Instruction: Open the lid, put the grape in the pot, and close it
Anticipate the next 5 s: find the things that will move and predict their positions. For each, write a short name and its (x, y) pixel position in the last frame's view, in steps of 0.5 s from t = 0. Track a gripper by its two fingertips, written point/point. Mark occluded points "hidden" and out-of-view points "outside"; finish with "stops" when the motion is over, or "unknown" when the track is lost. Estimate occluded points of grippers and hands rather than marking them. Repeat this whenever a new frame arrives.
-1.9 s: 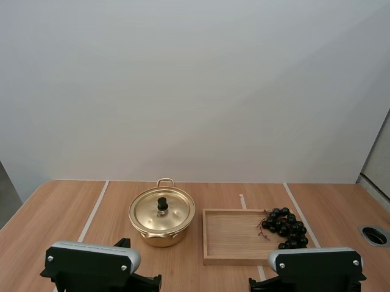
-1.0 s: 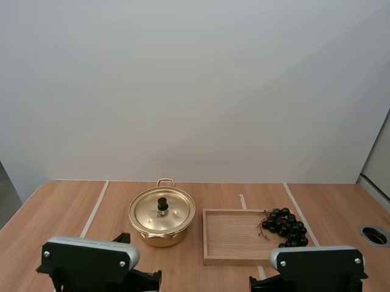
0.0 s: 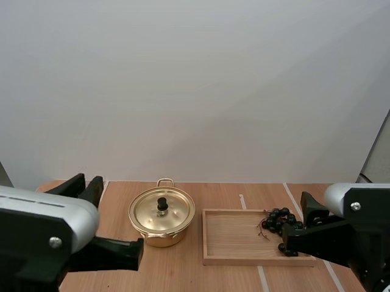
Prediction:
gold pot lid with black knob: (162, 210) (162, 210) (162, 210) (162, 210) (162, 210) (162, 210) (162, 210) (162, 210) (164, 209) (160, 156) (157, 108)
left gripper: (82, 175)/(100, 177) (117, 202)/(136, 202) (148, 202)/(165, 198) (158, 202)/(174, 194) (160, 204)/(170, 199) (160, 186)/(166, 183) (158, 180)/(171, 171) (160, 203)/(175, 192) (162, 207)/(171, 200) (157, 152)/(164, 144) (152, 102)/(160, 93)
right gripper: (303, 193)/(309, 194) (302, 193)/(308, 194) (287, 200)/(295, 200) (277, 202)/(288, 201) (275, 201)/(287, 200) (269, 202)/(280, 200) (266, 203)/(277, 201) (266, 203)/(277, 201) (266, 203)/(277, 201) (275, 195)/(290, 193) (275, 201)/(299, 200)

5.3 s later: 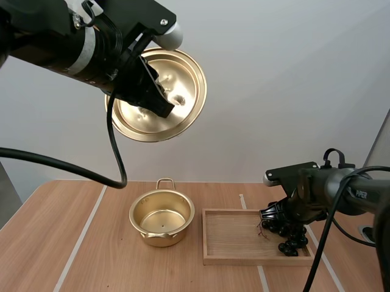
gold pot lid with black knob: (156, 95) (157, 102) (155, 86) hidden hidden hidden (119, 60) (135, 117) (157, 196) (159, 208) (160, 209)
bunch of dark grapes: (286, 230) (284, 230) (261, 210) (203, 187) (166, 209) (165, 219) (165, 219) (165, 219) (165, 219) hidden hidden
left gripper: (151, 88)/(160, 80) (152, 93)/(160, 85) (149, 75)/(158, 67) outside outside outside (116, 47)/(126, 38) (132, 108)/(142, 100) (155, 192)/(162, 185) (157, 205)/(165, 199) (143, 190)/(157, 183)
right gripper: (267, 219)/(299, 218) (271, 226)/(290, 224) (250, 208)/(266, 202) (194, 192)/(207, 179) (154, 213)/(175, 196) (165, 216)/(195, 187) (233, 209)/(273, 171) (285, 210)/(329, 171) (302, 215)/(344, 176) (303, 215)/(345, 175) (309, 191)/(341, 165)

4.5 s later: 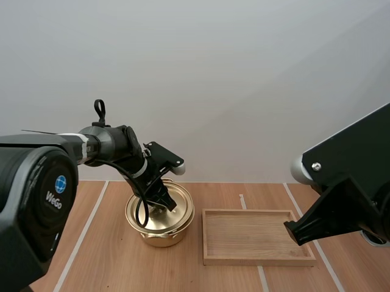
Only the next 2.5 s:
left gripper: (157, 205)/(165, 199) (143, 190)/(157, 183) (129, 176)/(150, 166) (121, 179)/(139, 172) (116, 195)/(126, 193) (113, 204)/(119, 205)
right gripper: (303, 215)/(345, 175) (309, 191)/(341, 165) (316, 168)/(337, 155) (308, 177)/(323, 172) (291, 209)/(301, 207) (280, 229)/(288, 228)

